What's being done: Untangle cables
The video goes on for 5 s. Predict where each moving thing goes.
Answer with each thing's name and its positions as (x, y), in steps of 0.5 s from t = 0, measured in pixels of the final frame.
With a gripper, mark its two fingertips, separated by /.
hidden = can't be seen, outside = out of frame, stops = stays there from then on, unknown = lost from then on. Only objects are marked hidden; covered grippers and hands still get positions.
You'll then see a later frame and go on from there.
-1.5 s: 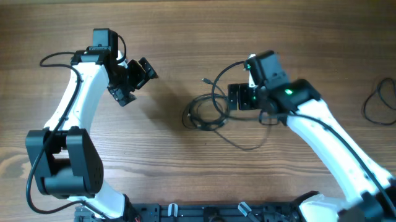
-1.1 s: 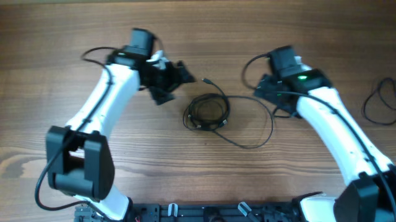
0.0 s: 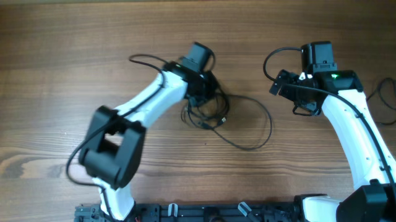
thick black cable: (230, 118) (224, 114) (217, 110) (213, 108) (212, 108) (212, 108) (212, 108) (212, 109) (212, 110) (207, 117) (204, 121)
thin black cable: (205, 113) (197, 109) (189, 104) (184, 102) (183, 102) (184, 102) (184, 103) (183, 107) (182, 112) (178, 133) (176, 146)
robot's left gripper: (216, 95)/(216, 95) (208, 61)/(208, 61) (193, 58)/(193, 58) (175, 63)/(175, 63) (177, 63)/(177, 63) (177, 66)/(177, 66) (179, 67)/(179, 67) (189, 71)/(189, 70) (182, 83)/(182, 83) (134, 114)/(158, 92) (169, 112)/(177, 105)
robot's right gripper: (274, 87)/(302, 102) (237, 90)/(255, 94) (219, 101)/(223, 93) (202, 93)/(207, 86) (187, 95)/(191, 101) (192, 88)/(194, 95) (189, 92)/(190, 97) (197, 97)/(197, 97) (239, 112)/(239, 113) (250, 107)/(258, 114) (249, 107)/(258, 115)

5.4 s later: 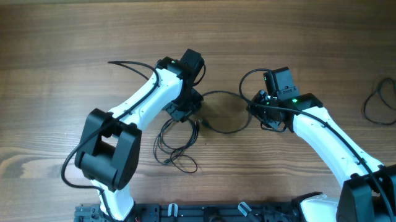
thick black cable: (204, 121) (204, 121) (204, 120) (209, 116) (216, 112) (221, 112) (225, 114) (236, 114) (241, 116) (240, 117) (247, 113)
thin black cable: (176, 146) (175, 145) (172, 144) (173, 131) (176, 115) (181, 110) (191, 107) (222, 94) (233, 87) (224, 90) (212, 91)
robot's left gripper: (186, 120)/(193, 114) (188, 120)/(192, 116) (189, 121)/(189, 121) (187, 88)/(187, 88) (196, 96)/(196, 96) (194, 95)/(194, 95) (203, 98)/(203, 98) (121, 67)/(121, 67) (154, 69)/(180, 62) (222, 82)/(237, 63) (181, 70)/(181, 70)
robot's right gripper: (249, 106)/(259, 115) (249, 106)/(259, 115) (249, 107)/(259, 115) (232, 95)/(244, 102) (210, 91)/(221, 84) (208, 95)/(218, 77) (209, 93)/(209, 93) (274, 91)/(274, 91) (254, 91)/(254, 91) (242, 98)/(242, 97) (279, 97)/(280, 97)

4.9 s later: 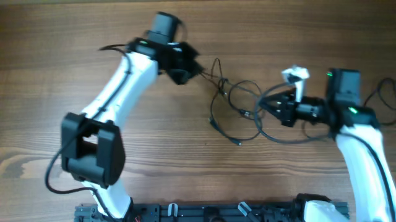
thick black cable: (241, 115) (269, 108) (280, 117) (258, 115) (239, 111) (234, 110) (237, 108) (284, 52) (351, 32) (345, 36) (340, 38)
thin black cable: (219, 93) (186, 86) (173, 98) (170, 98) (165, 101) stops
robot's left gripper: (201, 69)/(201, 69) (146, 76)/(146, 76) (127, 76)/(127, 76) (130, 77)/(130, 76) (125, 79)/(127, 78) (125, 80)/(127, 77) (123, 82)/(128, 76) (116, 90)/(136, 69) stops
robot's right gripper: (261, 101)/(261, 101) (321, 98)/(322, 98) (351, 117)/(351, 118) (257, 107)/(257, 107) (219, 131)/(230, 126) (206, 129)/(229, 116) (219, 122)/(219, 122) (281, 38)/(282, 38) outside (321, 33)/(341, 16) (339, 6)/outside

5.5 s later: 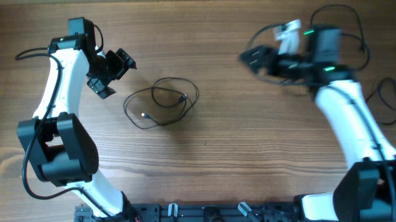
thin black cable: (163, 102) (163, 102) (163, 102) (165, 102) (183, 101) (215, 99) (233, 96) (230, 94) (233, 92) (271, 74) (268, 39)
robot's left gripper: (116, 90)/(136, 69) (116, 90)/(136, 69) (117, 82)/(135, 60) (146, 121)/(165, 106) (176, 125)/(176, 125) (213, 116)/(215, 114) (185, 104)/(213, 95) (107, 87)/(129, 61) (97, 92)/(117, 65) stops
robot's right gripper: (240, 58)/(258, 62) (185, 112)/(212, 117) (234, 104)/(265, 117) (259, 107)/(291, 124) (262, 106)/(294, 123) (273, 100)/(303, 122) (261, 96)/(294, 109) (213, 121)/(233, 114) (220, 113)/(222, 112) (259, 75)/(259, 75) (258, 41)/(258, 41)

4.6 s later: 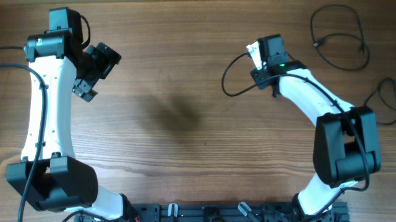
thin black cable: (280, 69) (265, 32) (269, 32) stops
robot's right gripper: (265, 70)/(266, 69) (262, 37)/(263, 37) (254, 49)/(277, 33) (299, 36)/(341, 35) (326, 129)/(372, 132) (321, 131)/(354, 137) (284, 116)/(320, 107) (287, 111)/(321, 108) (283, 114)/(316, 111) stops

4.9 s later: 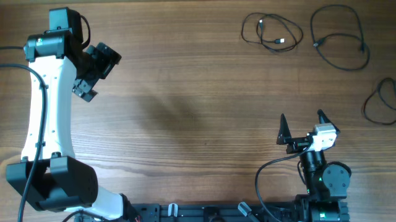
robot's left gripper: (97, 92)/(117, 65) (107, 77)/(129, 54) (102, 113)/(133, 103) (101, 188)/(134, 182) (104, 203)/(136, 202) (104, 203)/(136, 201) (79, 174)/(114, 172) (98, 127)/(128, 122) (111, 120)/(137, 116) (110, 119)/(139, 117) (108, 117)/(141, 119)

